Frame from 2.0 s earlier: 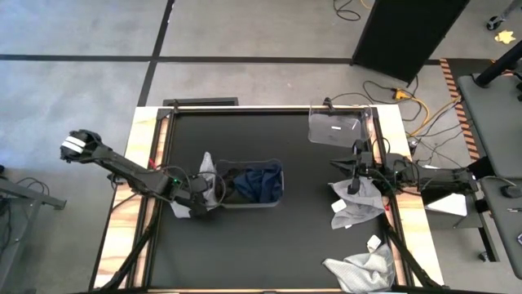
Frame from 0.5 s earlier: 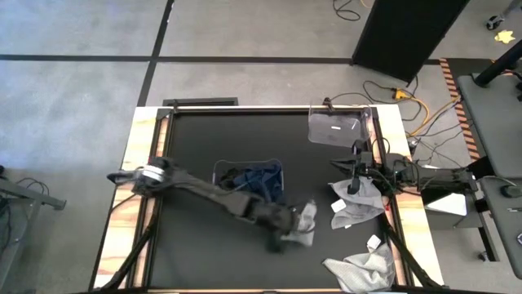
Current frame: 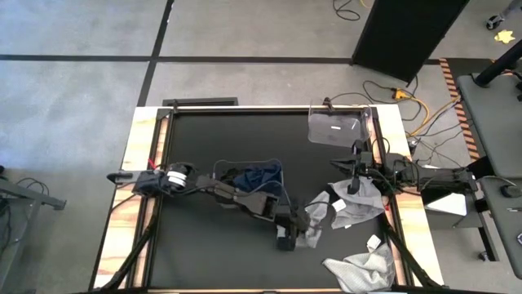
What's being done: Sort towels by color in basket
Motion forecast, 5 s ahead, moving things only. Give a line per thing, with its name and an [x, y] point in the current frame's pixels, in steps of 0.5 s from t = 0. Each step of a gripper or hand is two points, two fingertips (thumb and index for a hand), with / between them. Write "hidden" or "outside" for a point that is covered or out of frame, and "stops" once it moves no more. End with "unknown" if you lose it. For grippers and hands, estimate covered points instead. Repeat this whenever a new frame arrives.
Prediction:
gray towel: [312, 221] [305, 224] [303, 225] [303, 225] [301, 219] [312, 177] [321, 156] [330, 143] [338, 129] stops
left gripper: [314, 218]/[313, 222] [287, 221]/[279, 241] [249, 225]/[244, 242] [237, 222]/[233, 237] [237, 223]/[235, 237] stops
right gripper: [329, 163]/[329, 161] [330, 165]/[330, 161] [324, 186]/[325, 176] [309, 228]/[314, 209] [300, 227]/[303, 219] [312, 181]/[315, 177] [322, 158]/[325, 155] [330, 143]/[333, 140] [338, 127]/[341, 125] [331, 119]/[345, 114] [335, 121]/[346, 117]

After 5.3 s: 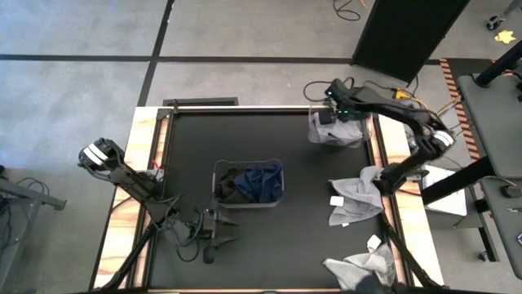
gray towel with tag: [356, 198] [356, 198] [356, 198] [356, 198] [356, 198] [356, 198] [357, 198] [354, 197] [333, 156] [332, 138] [337, 128]
left gripper: [239, 225]/[239, 238] [239, 225]/[239, 238] [239, 225]/[239, 239] [239, 226]/[238, 239] [238, 226]/[236, 239] [239, 227]/[236, 240] [238, 231]/[233, 246] [239, 236]/[231, 251] stops
right gripper: [337, 123]/[346, 119] [335, 126]/[342, 122] [330, 130]/[337, 124] [320, 134]/[324, 124] [313, 146]/[320, 133] [320, 169]/[329, 152] [329, 198]/[337, 171] [333, 200]/[336, 188] [326, 153]/[328, 149] [330, 135]/[332, 132] [337, 127]/[340, 124]

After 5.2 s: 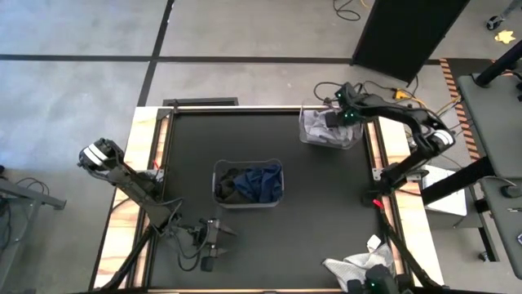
left gripper: [237, 235]/[229, 251] [237, 235]/[229, 251] [237, 234]/[229, 251] [237, 234]/[229, 251] [237, 234]/[229, 251] [237, 234]/[229, 251] [237, 234]/[229, 251] [237, 234]/[230, 250] [239, 230]/[233, 246] [242, 223]/[238, 241] [246, 221]/[244, 237]
right gripper: [340, 123]/[343, 121] [338, 121]/[347, 118] [338, 121]/[349, 117] [340, 128]/[347, 124] [340, 123]/[347, 120] [338, 128]/[345, 125] [338, 127]/[345, 123] [327, 163]/[336, 150] [331, 207]/[341, 188] [344, 255]/[357, 234] [353, 269]/[360, 257]

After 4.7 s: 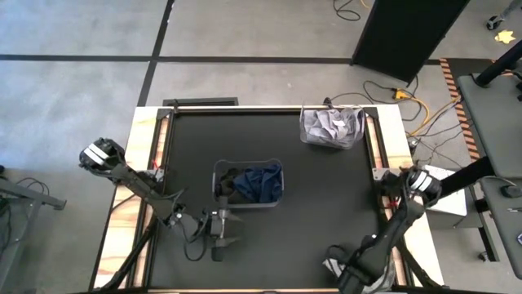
off-white waffle towel: [363, 270] [368, 270] [316, 209] [317, 131] [321, 114] [322, 116] [323, 119] [323, 122] stops
left gripper: [243, 220]/[241, 238] [248, 222]/[245, 237] [248, 222]/[245, 237] [243, 219]/[240, 236] [242, 218]/[239, 235] [243, 219]/[239, 235] [243, 220]/[239, 236] [243, 221]/[240, 236] [238, 219]/[238, 233] [224, 204]/[220, 218] [216, 191]/[214, 203]
right gripper: [349, 274]/[363, 252] [355, 265]/[358, 261] [316, 211]/[320, 207] [316, 134]/[319, 131] [320, 115]/[323, 112] [320, 116]/[326, 113] [320, 118]/[329, 115] [319, 122]/[330, 118] [318, 127]/[326, 123] [315, 128]/[322, 122] [313, 163]/[315, 150]

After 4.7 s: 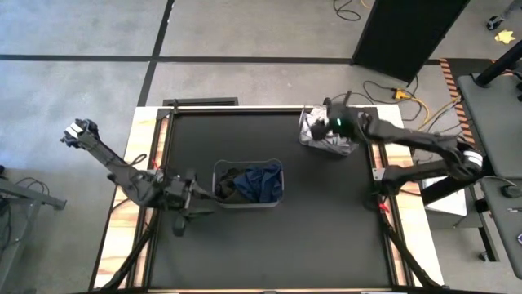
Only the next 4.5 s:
left gripper: [221, 199]/[215, 212] [213, 185]/[213, 197] [207, 173]/[207, 184] [199, 163]/[199, 174] [201, 158]/[201, 168] [203, 159]/[204, 170] [205, 162]/[206, 173] stops
right gripper: [312, 131]/[319, 122] [313, 184]/[313, 169] [323, 178]/[320, 162] [332, 173]/[331, 161] [335, 162]/[335, 158] [333, 162]/[333, 159] [330, 164]/[330, 162] stops
hand on the right: outside outside outside [473, 69]/[476, 74] [425, 77]/[428, 83] [350, 79]/[354, 85] [273, 72]/[277, 78] [200, 40]/[204, 46] [147, 22]/[151, 28] outside
hand on the left: outside outside [494, 16]/[498, 21] outside [374, 23]/[378, 28] outside outside outside outside outside

